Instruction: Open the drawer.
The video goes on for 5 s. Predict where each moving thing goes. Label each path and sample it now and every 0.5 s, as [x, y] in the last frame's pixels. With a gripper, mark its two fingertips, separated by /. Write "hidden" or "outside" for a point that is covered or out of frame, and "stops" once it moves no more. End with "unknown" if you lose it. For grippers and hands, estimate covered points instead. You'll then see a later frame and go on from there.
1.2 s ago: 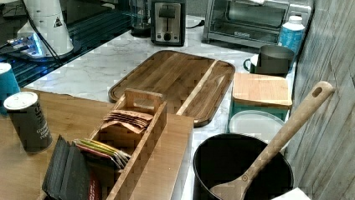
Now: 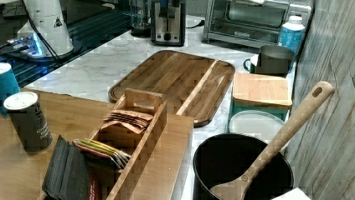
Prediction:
wooden drawer: hidden hidden hidden hidden hidden hidden hidden hidden hidden [113, 102] [120, 92]
black robot gripper: [144, 18]/[165, 9] [127, 41]/[149, 30] [109, 64]/[132, 51] [105, 81]/[128, 66] [106, 91]/[128, 76] [106, 101]/[127, 86] [106, 110]/[126, 96] [111, 107]/[130, 93] [119, 96]/[137, 83] [127, 85]/[143, 73] [134, 75]/[149, 64]

